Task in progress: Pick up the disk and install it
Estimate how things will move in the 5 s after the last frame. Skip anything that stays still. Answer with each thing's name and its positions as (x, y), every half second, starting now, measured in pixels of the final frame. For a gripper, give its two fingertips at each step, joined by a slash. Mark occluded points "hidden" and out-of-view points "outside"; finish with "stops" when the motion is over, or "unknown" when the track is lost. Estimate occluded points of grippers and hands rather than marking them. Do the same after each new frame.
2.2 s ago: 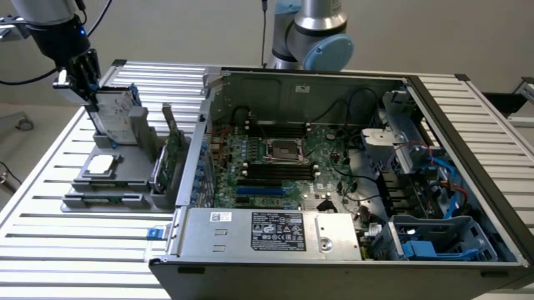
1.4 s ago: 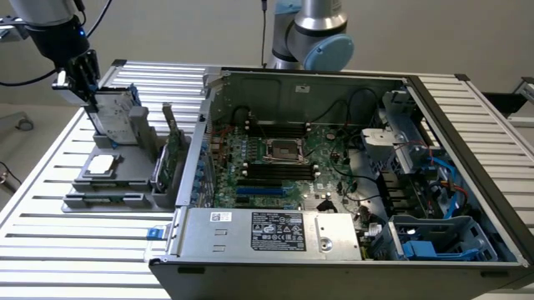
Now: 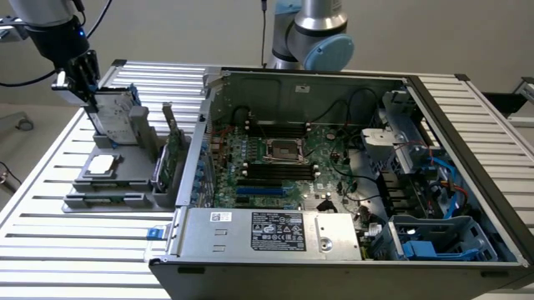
hard disk in blue caddy: (118, 118) (118, 118) (118, 118) (118, 118) (118, 118) (118, 118) (116, 115) (114, 111) (112, 107) (108, 99) (103, 89)
gripper: (98, 105)/(94, 112) (98, 105)/(94, 113) (98, 106)/(94, 113) (98, 106)/(94, 113) (98, 106)/(94, 114) (98, 106)/(94, 114) (98, 106)/(94, 113) (97, 104)/(93, 111) (92, 95)/(88, 103) (88, 86)/(83, 93) (83, 76)/(78, 83)

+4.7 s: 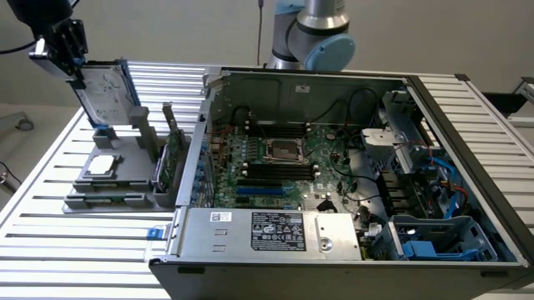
hard disk in blue caddy: (106, 95) (102, 85) (101, 75) (103, 64) (109, 53) (117, 44) (126, 36) (136, 30) (147, 26) (158, 23) (170, 20)
gripper: (86, 82)/(81, 89) (81, 72)/(76, 79) (76, 61)/(71, 68) (78, 49)/(73, 56) (85, 37)/(80, 44) (92, 27)/(87, 33) (100, 19)/(95, 25) (110, 13)/(106, 20) (121, 9)/(117, 16) (132, 5)/(129, 13) (146, 4)/(143, 11)

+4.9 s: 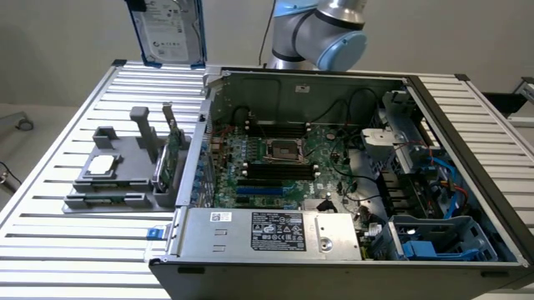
hard disk in blue caddy: (167, 20) (180, 19) (193, 18) (207, 18) (221, 19) (236, 21) (249, 23) (262, 26) (276, 30) (290, 34) (307, 38)
gripper: (143, 4)/(140, 12) (157, 4)/(154, 12) (169, 3)/(167, 11) (182, 0)/(180, 8) outside/(195, 7) (210, 1)/(209, 10) (223, 4)/(222, 13) (235, 8)/(235, 17) (249, 11)/(249, 21) (263, 15)/(264, 25) (277, 19)/(279, 29)

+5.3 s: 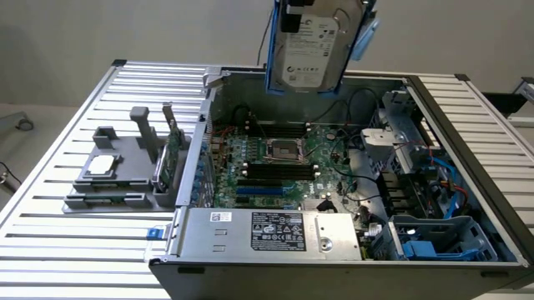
hard disk in blue caddy: (316, 41) (334, 46) (351, 51) (369, 56) (388, 62) (407, 68) (427, 74) (446, 81) (464, 90) (478, 100) (487, 108)
gripper: (287, 22)/(289, 32) (303, 26)/(306, 37) (320, 31)/(324, 42) (338, 36)/(342, 48) (357, 41)/(362, 54) (376, 47)/(383, 59) (396, 52)/(404, 65) (416, 57)/(425, 71) (435, 63)/(445, 78) (448, 72)/(459, 88) (458, 80)/(470, 97)

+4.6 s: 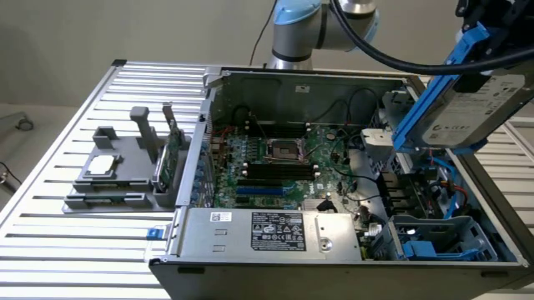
hard disk in blue caddy: (481, 102) (489, 109) (498, 117) (506, 124) (513, 132) (519, 139) (524, 147) (528, 156) (529, 163) (530, 168) (519, 171)
gripper: (450, 74)/(462, 90) (459, 82)/(471, 98) (465, 86)/(478, 103) (474, 91)/(488, 109) (481, 98)/(497, 115) (486, 105)/(501, 123) (490, 112)/(506, 130) (495, 119)/(511, 138) (497, 126)/(514, 145) (494, 130)/(511, 149) (486, 132)/(501, 151)

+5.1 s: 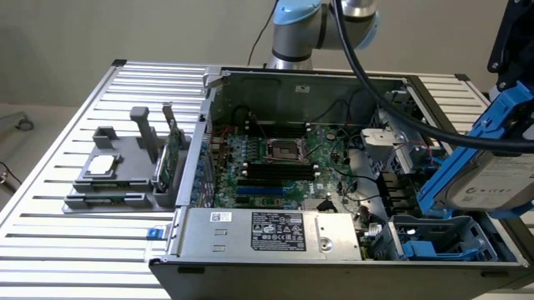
hard disk in blue caddy: (517, 172) (512, 174) (509, 175) (509, 175) (509, 175) (508, 175) (508, 175) (501, 181) (494, 187) (486, 193) (481, 198)
gripper: (484, 132)/(500, 152) (478, 136)/(492, 155) (477, 136)/(491, 155) (477, 136)/(491, 155) (477, 136)/(491, 155) (477, 136)/(491, 155) (476, 137)/(490, 156) (471, 143)/(484, 162) (465, 150)/(478, 169) (460, 156)/(473, 175) (455, 162)/(468, 180)

